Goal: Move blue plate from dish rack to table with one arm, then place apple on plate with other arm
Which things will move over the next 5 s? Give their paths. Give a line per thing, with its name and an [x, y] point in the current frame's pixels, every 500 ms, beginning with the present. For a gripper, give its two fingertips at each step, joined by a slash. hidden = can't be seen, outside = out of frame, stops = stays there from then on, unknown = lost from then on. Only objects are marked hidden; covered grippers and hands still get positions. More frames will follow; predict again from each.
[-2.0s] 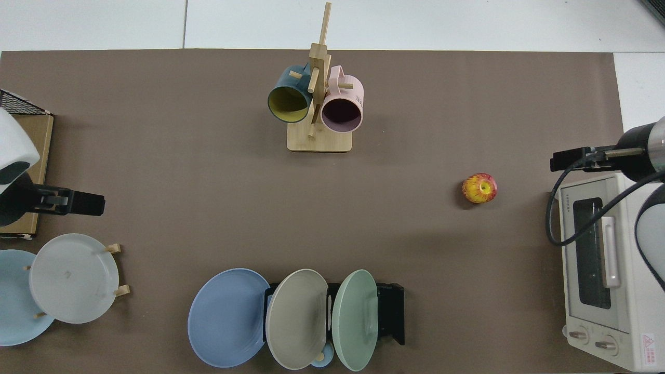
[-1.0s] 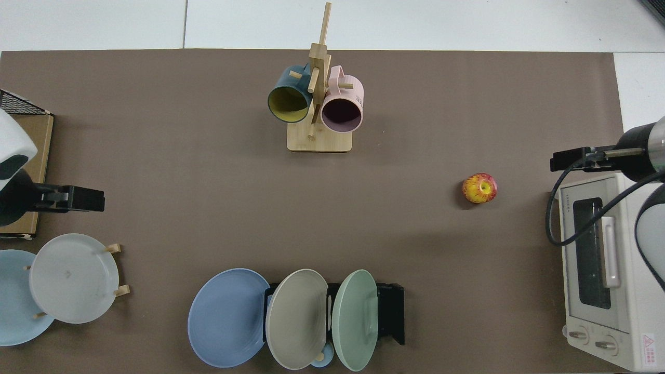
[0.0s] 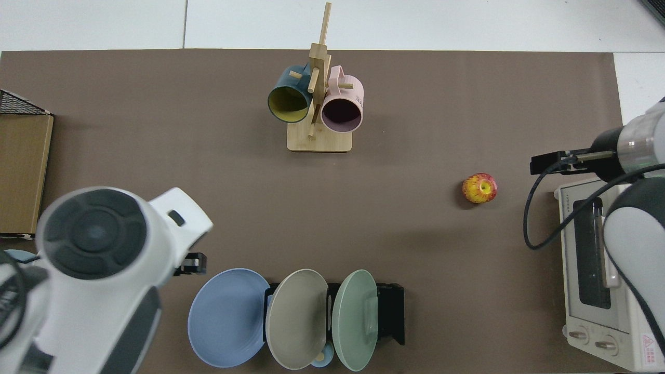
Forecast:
blue plate: [230, 318] [230, 318] [230, 318] [230, 318] [230, 318] [229, 311] [214, 269] [208, 213] [278, 196] [319, 208] [328, 215]
red-yellow apple: [479, 188] [479, 188] [479, 188] [479, 188] hidden [485, 183] [511, 178] [528, 181] [513, 183] [475, 188] [457, 191]
robot's left gripper: [186, 269]/[127, 268] [207, 312]/[156, 311] [223, 321]/[176, 318] [224, 325]/[185, 321] [213, 322]/[200, 320] [204, 315]/[199, 315] [177, 281]/[172, 281] [150, 209]/[146, 210] [247, 199]/[244, 200] [299, 220]/[295, 221] [296, 222]/[282, 225]
robot's right gripper: [586, 166]/[535, 169] [529, 168]/[487, 168] [508, 178]/[470, 177] [495, 186]/[460, 185] [490, 190]/[462, 189] [496, 183]/[467, 182] [526, 175]/[492, 174] [544, 177]/[508, 176] [534, 180]/[499, 179] [486, 186]/[451, 184] [472, 186]/[437, 184]

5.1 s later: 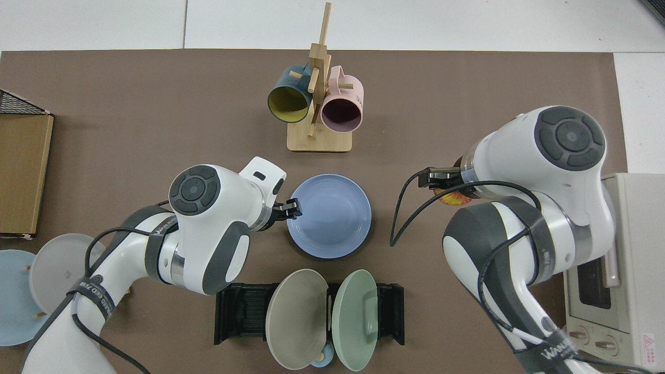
red-yellow apple: [455, 191] [394, 203] hidden hidden hidden [332, 218] stops
robot's left gripper: [295, 217]/[273, 223] [250, 200]/[208, 209] [167, 199]/[116, 207] [123, 195]/[69, 204] [124, 197]/[68, 205] [129, 204]/[72, 210] stops
robot's right gripper: [469, 187]/[435, 185] [416, 198]/[383, 195] [361, 216]/[330, 210] [347, 222]/[320, 215] [351, 218]/[316, 207] [392, 180]/[350, 171] [497, 139]/[453, 136] [579, 141]/[533, 145] [585, 147]/[537, 153] [589, 151]/[540, 157] [597, 161]/[547, 163]

